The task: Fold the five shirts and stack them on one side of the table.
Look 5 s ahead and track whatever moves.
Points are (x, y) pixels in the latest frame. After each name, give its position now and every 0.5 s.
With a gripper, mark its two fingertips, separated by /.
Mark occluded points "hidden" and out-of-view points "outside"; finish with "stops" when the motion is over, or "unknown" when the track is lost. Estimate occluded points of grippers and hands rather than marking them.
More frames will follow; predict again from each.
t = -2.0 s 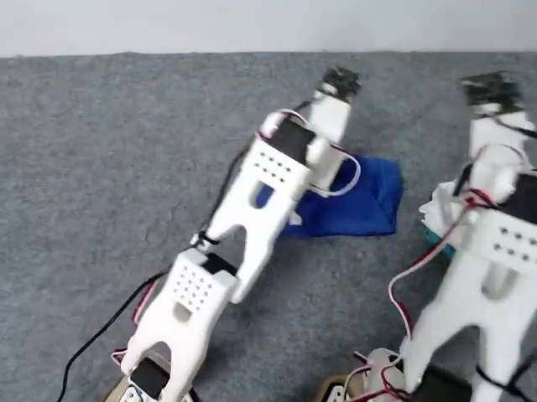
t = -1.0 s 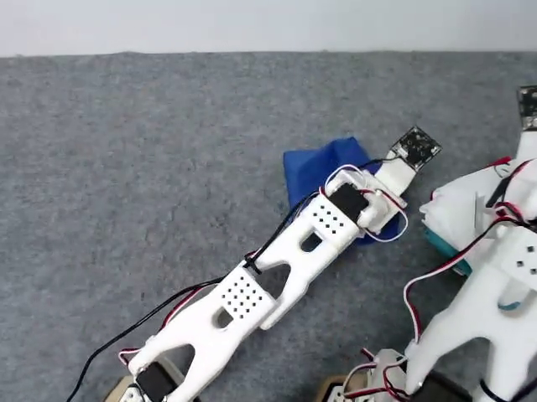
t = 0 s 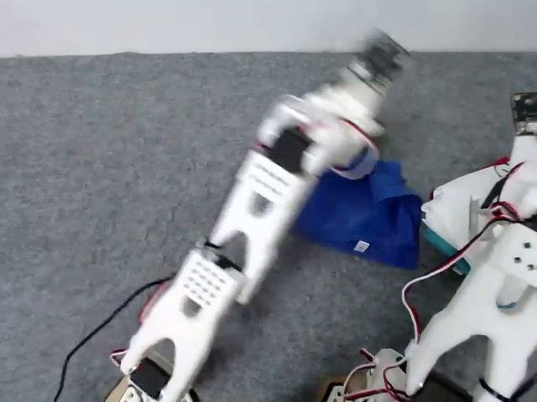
blue shirt: (354, 206) (354, 206) (354, 206) (354, 206) (354, 206) (349, 204) (337, 202) (360, 189) (462, 180) (485, 198) (508, 216)
left gripper: (323, 143)/(339, 154) (201, 140)/(216, 144) (186, 140)/(200, 144) (198, 141)/(211, 145) (210, 142)/(222, 146) stops
right gripper: (487, 219)/(506, 219) (399, 191)/(420, 181) (387, 190)/(407, 178) (395, 195)/(411, 184) (402, 201)/(416, 191) (389, 198)/(397, 192) (377, 192)/(383, 189) (404, 172)/(410, 169) (499, 168)/(505, 168) outside outside

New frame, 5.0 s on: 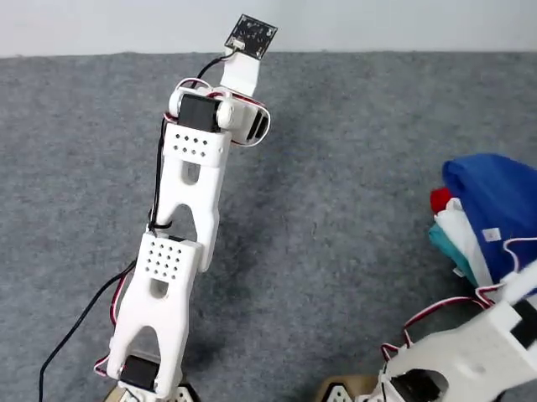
blue shirt: (508, 216) (508, 219) (520, 219) (515, 223) (488, 227) stops
left gripper: (213, 143)/(225, 147) (213, 143)/(225, 147) (213, 143)/(225, 147) (213, 143)/(225, 147) (213, 143)/(225, 147) (213, 161)/(224, 164) (211, 206)/(219, 209) (207, 257)/(213, 259) (203, 296)/(208, 298) (198, 317)/(203, 318) (197, 321)/(202, 322)
right gripper: outside outside outside (530, 229)/(535, 230) (475, 249)/(488, 249) (461, 279)/(476, 278) (440, 304)/(452, 302) (412, 327)/(422, 324) (395, 346)/(402, 342) (392, 356)/(399, 352) (392, 358)/(399, 354)

